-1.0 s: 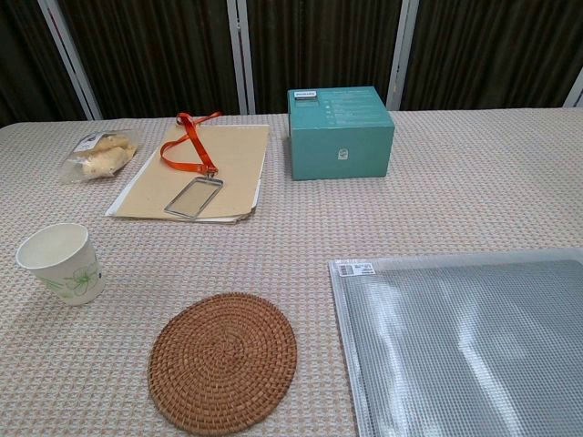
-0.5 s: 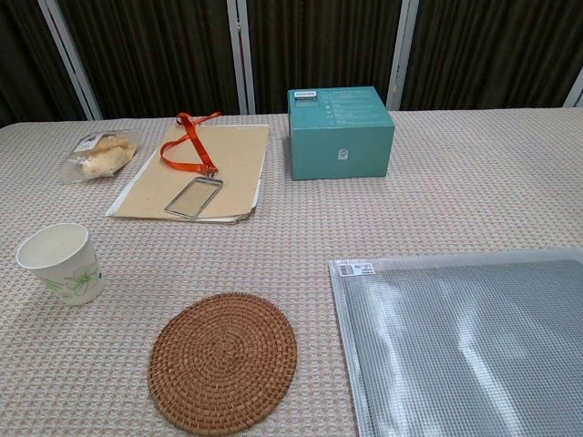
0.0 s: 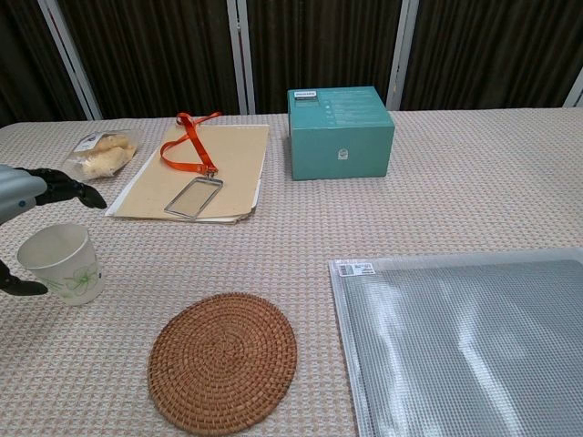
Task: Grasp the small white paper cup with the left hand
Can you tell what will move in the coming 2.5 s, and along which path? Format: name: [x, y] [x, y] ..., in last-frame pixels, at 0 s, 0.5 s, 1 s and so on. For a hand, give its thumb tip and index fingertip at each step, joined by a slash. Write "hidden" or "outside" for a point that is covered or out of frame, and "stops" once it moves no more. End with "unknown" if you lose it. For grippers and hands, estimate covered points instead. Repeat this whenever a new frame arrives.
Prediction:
white paper cup with green flower print: [63, 264] [63, 264] [62, 263] [73, 264] [142, 298] [189, 323]
left five-fingered robot hand: [46, 290]/[105, 206] [61, 291]/[107, 226] [59, 281]/[99, 221] [71, 281]/[111, 217] [136, 320]/[183, 245] [187, 349]/[235, 269]

